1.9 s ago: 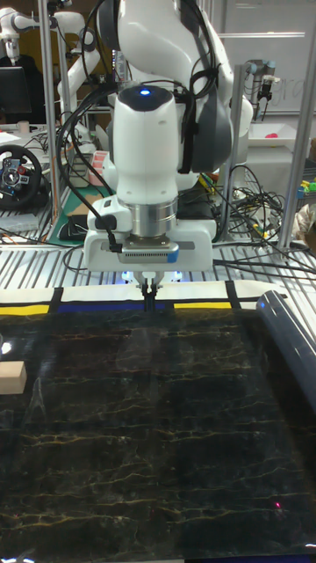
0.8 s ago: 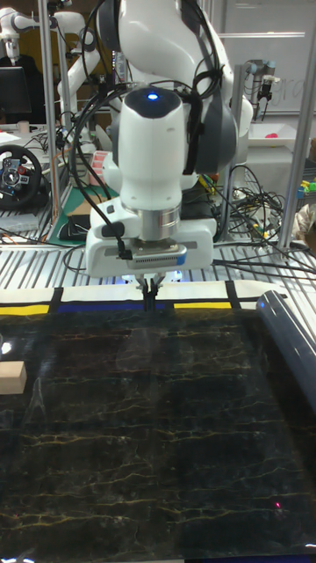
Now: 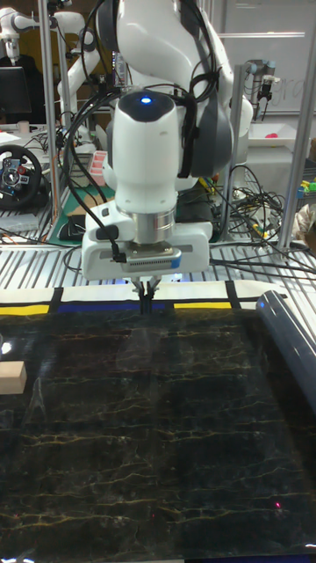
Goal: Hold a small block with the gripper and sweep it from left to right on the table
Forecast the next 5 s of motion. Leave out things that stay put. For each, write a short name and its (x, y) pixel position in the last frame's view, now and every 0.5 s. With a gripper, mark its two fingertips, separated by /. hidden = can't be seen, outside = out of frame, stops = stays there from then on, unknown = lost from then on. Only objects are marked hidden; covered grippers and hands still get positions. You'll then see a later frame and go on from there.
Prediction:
robot gripper: (143, 313)/(149, 313) (138, 317)/(144, 317) (132, 321)/(138, 321) (128, 324)/(134, 324) (126, 325)/(132, 325) (123, 327)/(129, 327) stops

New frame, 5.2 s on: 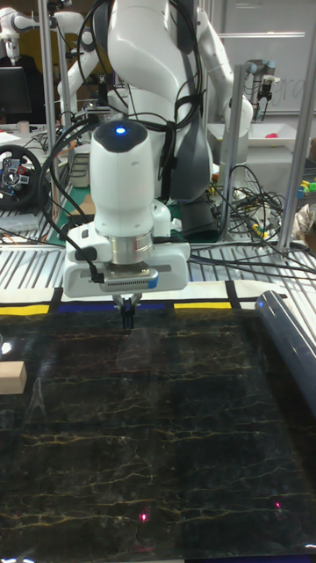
robot gripper: (125, 328)/(131, 328) (126, 328)/(132, 328) (119, 333)/(125, 333) (106, 339)/(112, 339) (90, 343)/(96, 343) (79, 350)/(85, 350) (72, 361)/(78, 360) (70, 364)/(76, 364) (70, 366)/(76, 365) stops

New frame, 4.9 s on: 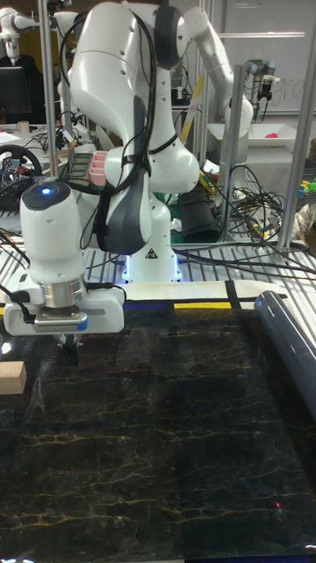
robot gripper: (70, 366)/(76, 366) (60, 366)/(66, 366) (50, 366)/(56, 366) (41, 364)/(47, 364) (34, 354)/(40, 354) (27, 344)/(33, 344) (23, 338)/(29, 338) (23, 338)/(29, 338) (22, 338)/(28, 338) (21, 338)/(27, 337) (18, 340)/(24, 339)

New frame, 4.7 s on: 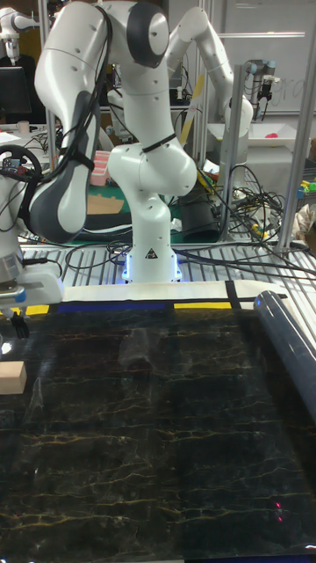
robot gripper: (21, 338)/(27, 337) (16, 341)/(22, 340) (12, 344)/(18, 343) (10, 350)/(16, 349) (7, 356)/(13, 355) (5, 361)/(11, 360) (3, 363)/(9, 363) (1, 365)/(7, 364) (1, 365)/(10, 364) (1, 366)/(16, 363) (0, 366)/(23, 362)

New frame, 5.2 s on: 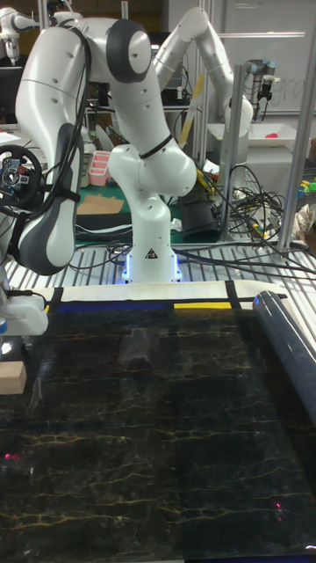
robot gripper: (0, 367)/(24, 362) (0, 366)/(26, 361) (0, 365)/(29, 360) (0, 365)/(30, 360) (0, 365)/(30, 360) (0, 365)/(30, 360) (0, 366)/(30, 360) (0, 369)/(31, 364) (0, 376)/(31, 371) (0, 383)/(32, 378) (0, 385)/(32, 380)

